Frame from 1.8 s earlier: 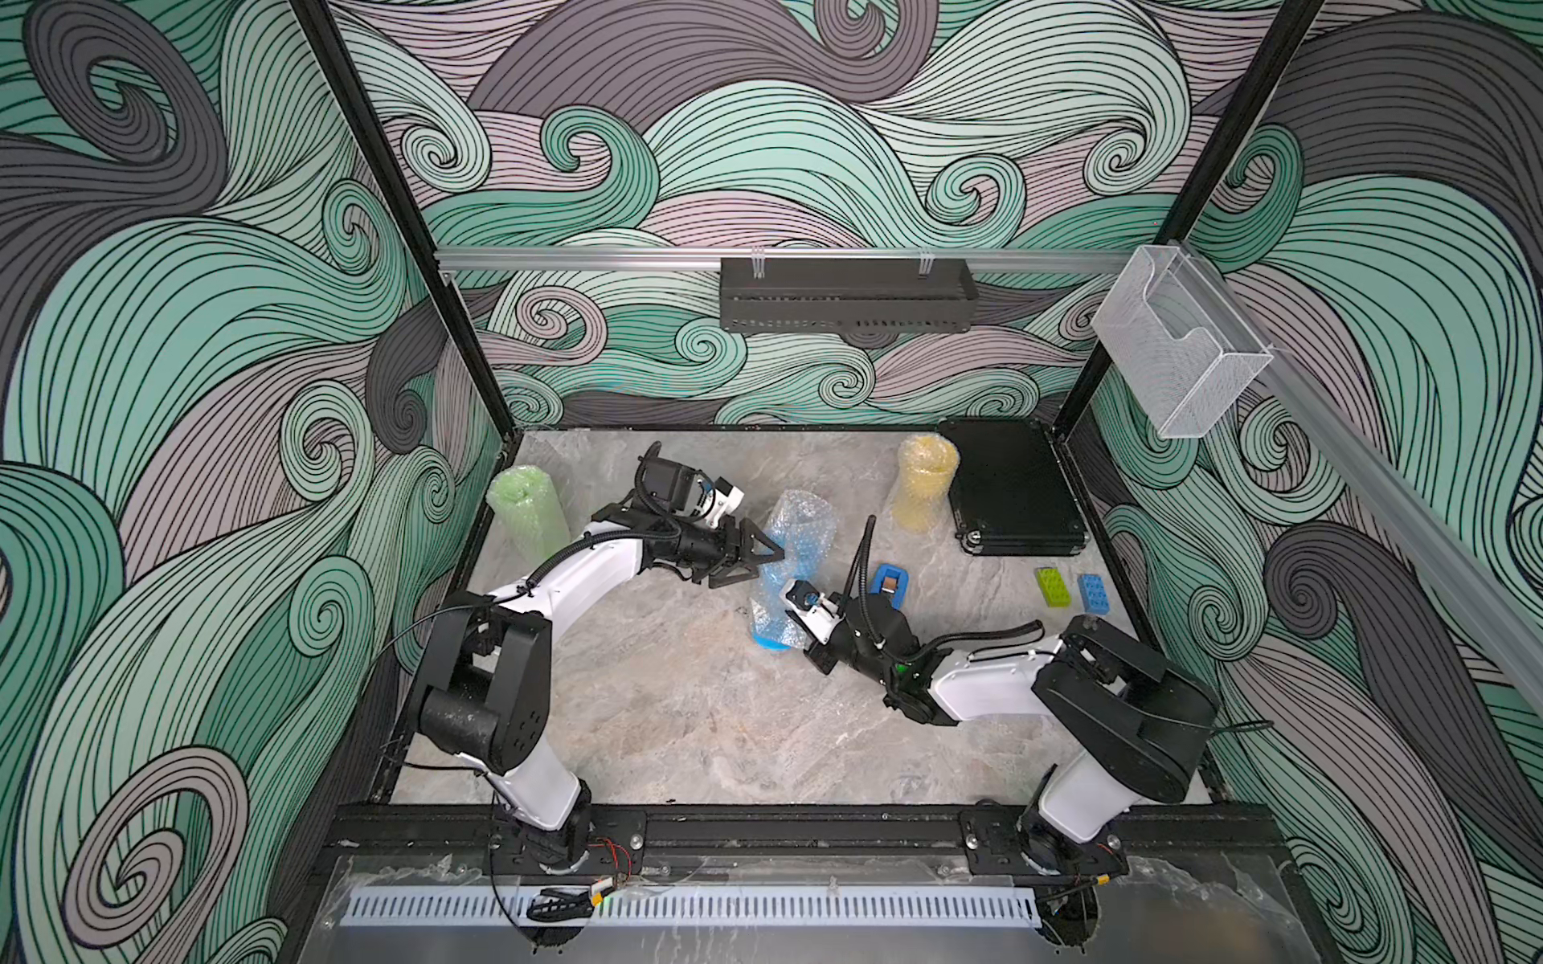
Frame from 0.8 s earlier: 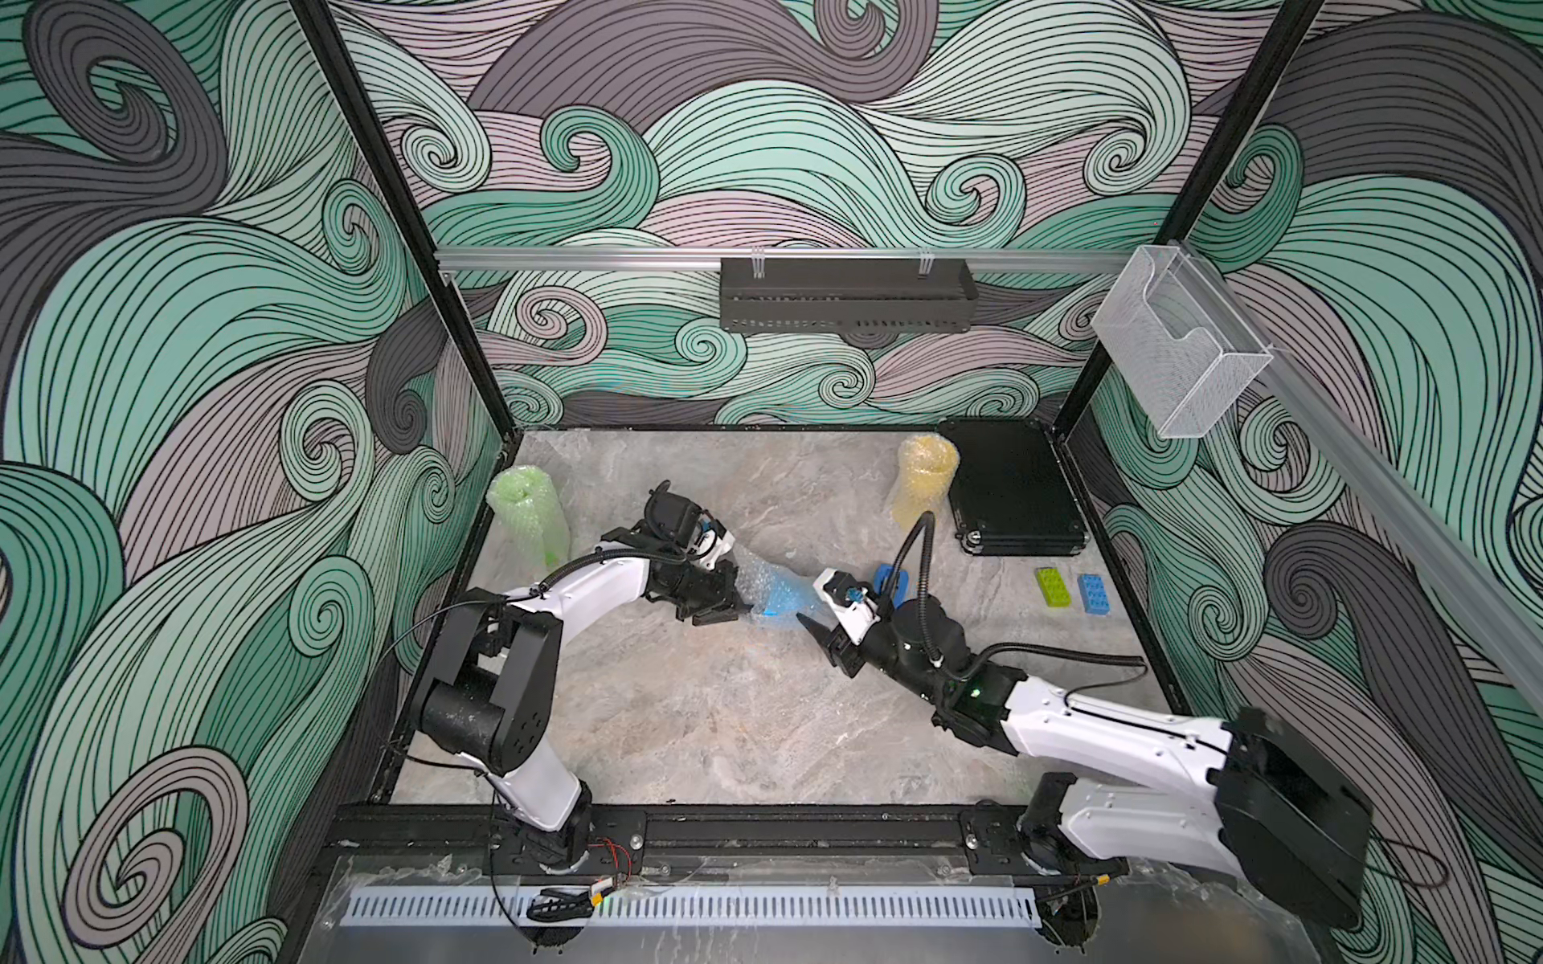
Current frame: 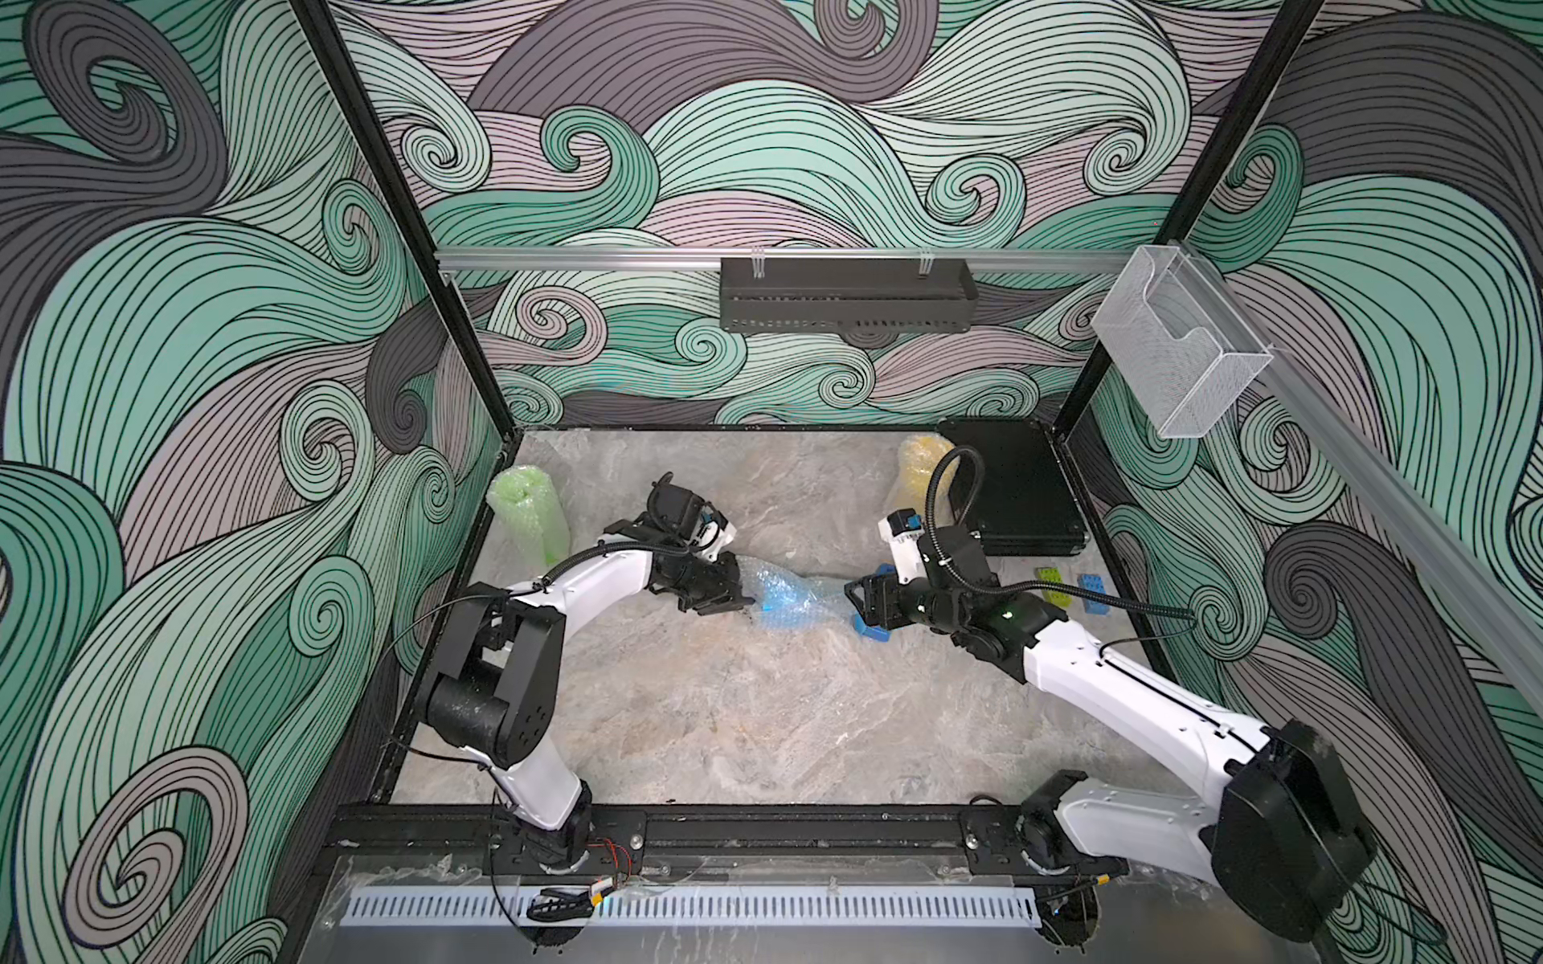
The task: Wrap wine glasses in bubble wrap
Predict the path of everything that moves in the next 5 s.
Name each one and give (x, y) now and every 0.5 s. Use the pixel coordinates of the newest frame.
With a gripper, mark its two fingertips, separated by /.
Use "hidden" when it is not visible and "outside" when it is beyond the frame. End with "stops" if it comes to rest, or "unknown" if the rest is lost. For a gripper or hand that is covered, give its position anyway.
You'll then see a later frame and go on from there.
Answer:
blue wine glass in bubble wrap: (788, 595) (786, 610) (781, 604) (784, 596) (786, 588) (764, 543) (755, 541) (757, 547) (756, 558) (755, 569) (755, 578)
robot's left gripper: (744, 605)/(761, 598) (690, 615)/(724, 615) (669, 596)/(704, 599) (685, 580)/(715, 582) (679, 549)/(713, 553) (661, 495)/(698, 488) (691, 517)/(713, 501) (707, 542)/(728, 535) (710, 557)/(729, 553) (687, 514)/(718, 515) (735, 519)/(758, 518)
robot's right gripper: (845, 591)/(880, 583) (848, 614)/(877, 616) (849, 613)/(870, 614) (853, 617)/(862, 618) (849, 608)/(851, 608) (811, 581)/(812, 582) (802, 584)/(803, 585) (801, 587)/(802, 588) (796, 596)/(797, 597) stops

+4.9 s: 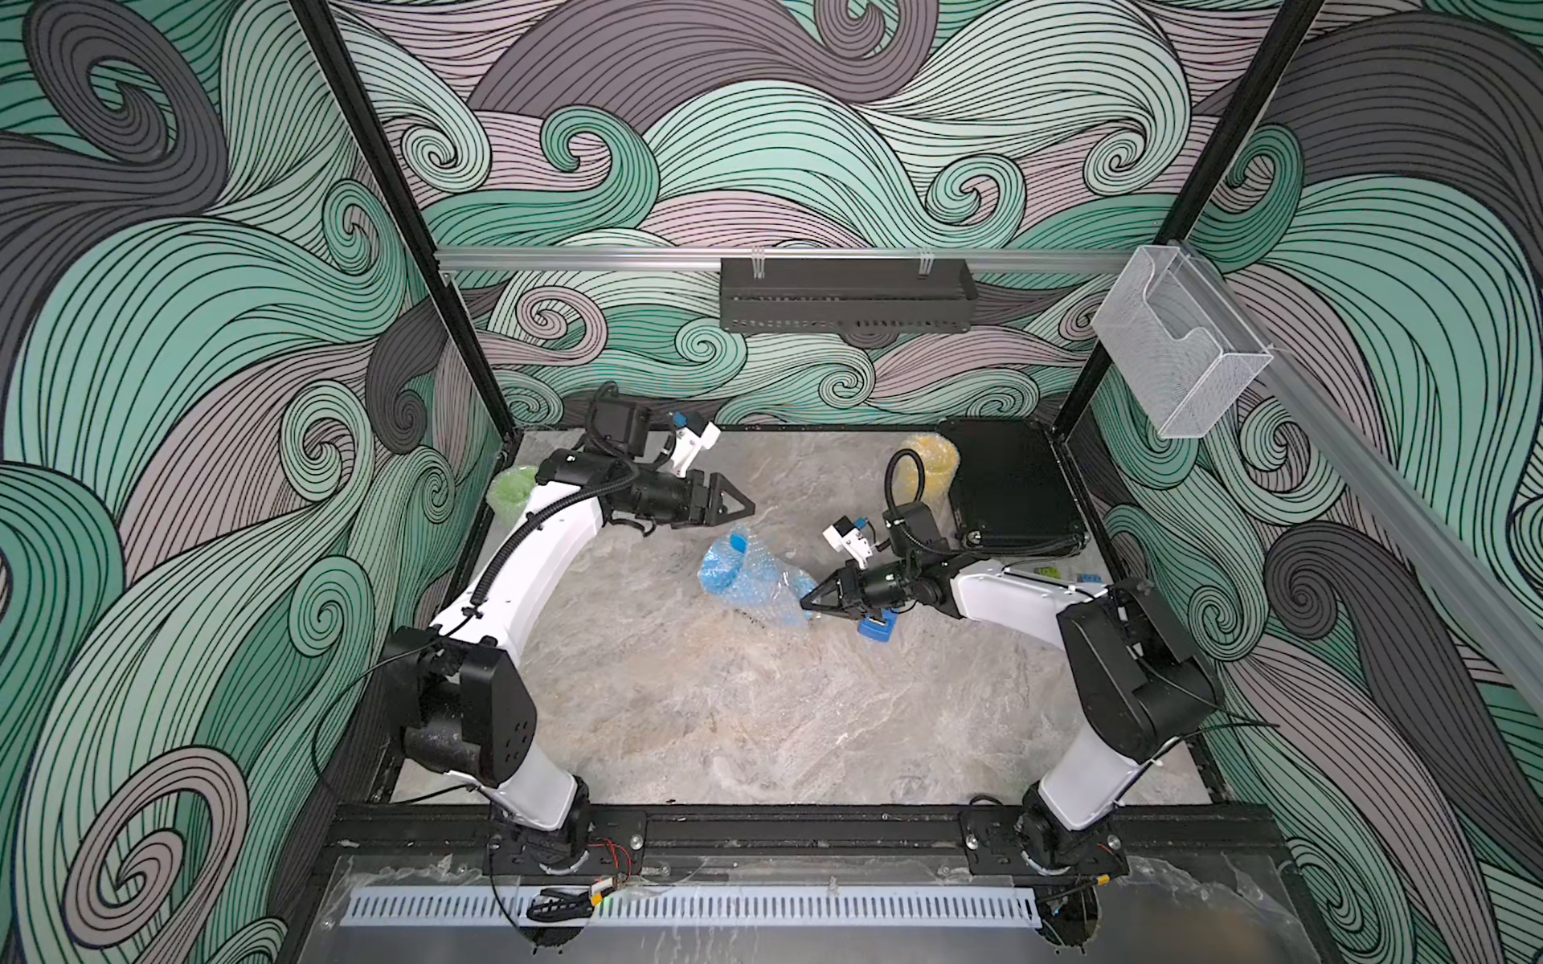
blue wine glass in bubble wrap: (755, 578) (759, 578) (761, 580) (760, 574) (757, 562) (746, 561) (709, 519) (650, 476) (632, 496) stops
robot's left gripper: (727, 510)/(752, 507) (722, 546)/(741, 552) (729, 562)/(738, 565) (734, 566)/(752, 573) (684, 538)/(716, 551) (706, 545)/(712, 546) (661, 480)/(663, 480) (610, 460)/(612, 460) (590, 477)/(607, 478) (547, 449)/(612, 452) (582, 569)/(640, 575)
robot's right gripper: (803, 604)/(804, 604) (805, 604)/(806, 605) (803, 607)/(804, 608) (801, 602)/(802, 603) (801, 595)/(802, 595) (795, 600)/(795, 600) (829, 575)/(859, 579) (942, 604)/(1005, 594) (941, 609)/(1005, 597) (947, 593)/(1011, 584) (967, 561)/(1028, 564)

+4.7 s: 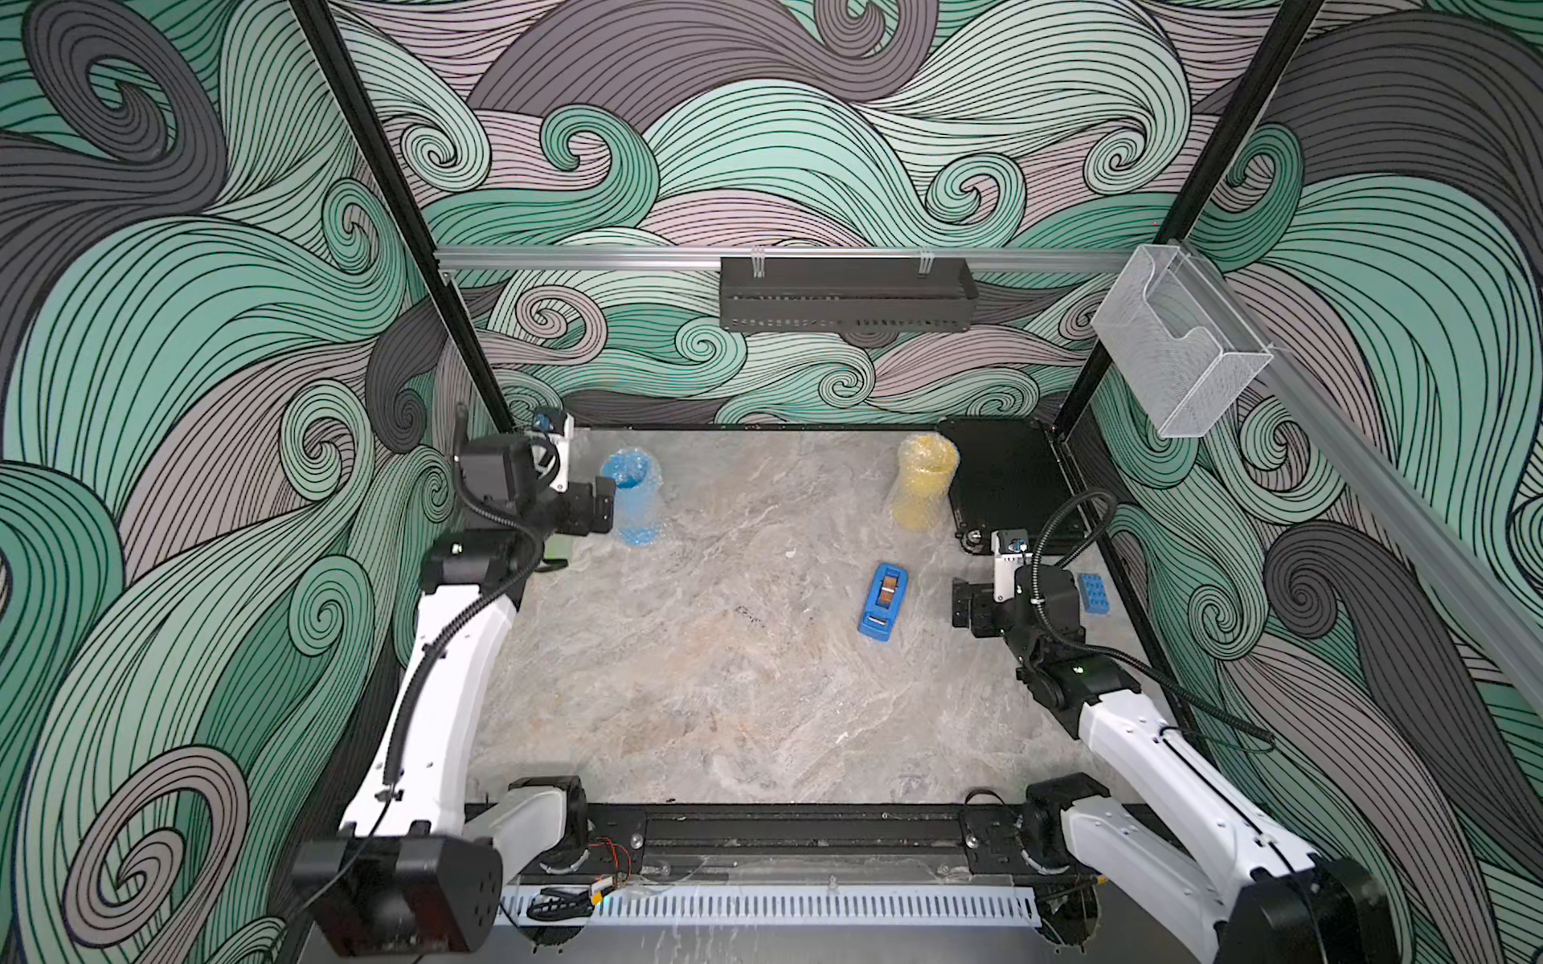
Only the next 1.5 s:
robot's left gripper: (543, 480)/(611, 486) (600, 592)/(654, 601) (580, 562)/(636, 563) (567, 555)/(624, 550)

